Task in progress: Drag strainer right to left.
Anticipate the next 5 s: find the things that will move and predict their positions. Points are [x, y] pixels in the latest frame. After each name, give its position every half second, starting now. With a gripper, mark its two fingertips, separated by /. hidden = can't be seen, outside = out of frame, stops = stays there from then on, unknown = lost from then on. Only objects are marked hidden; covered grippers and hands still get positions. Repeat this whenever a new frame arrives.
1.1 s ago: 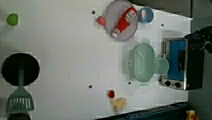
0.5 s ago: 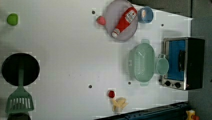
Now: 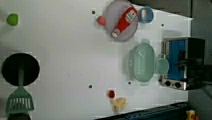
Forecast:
green oval strainer: [142, 63] [142, 63] [141, 63] [137, 63] [136, 64] [126, 65] [114, 66] [102, 66] [95, 66] [87, 65] [81, 65]
black robot gripper: [174, 64]/[179, 80] [142, 67]/[148, 79] [134, 58]/[137, 72] [130, 58]/[132, 74] [129, 57]/[129, 72] [117, 58]/[117, 74] [102, 61]/[104, 77] [90, 61]/[92, 78] [83, 58]/[83, 75] [73, 58]/[74, 75] [68, 59]/[70, 78]

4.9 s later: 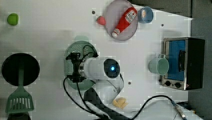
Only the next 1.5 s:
black robot gripper: [66, 59]/[67, 77] [77, 62]/[79, 81] [150, 38]/[158, 58] outside

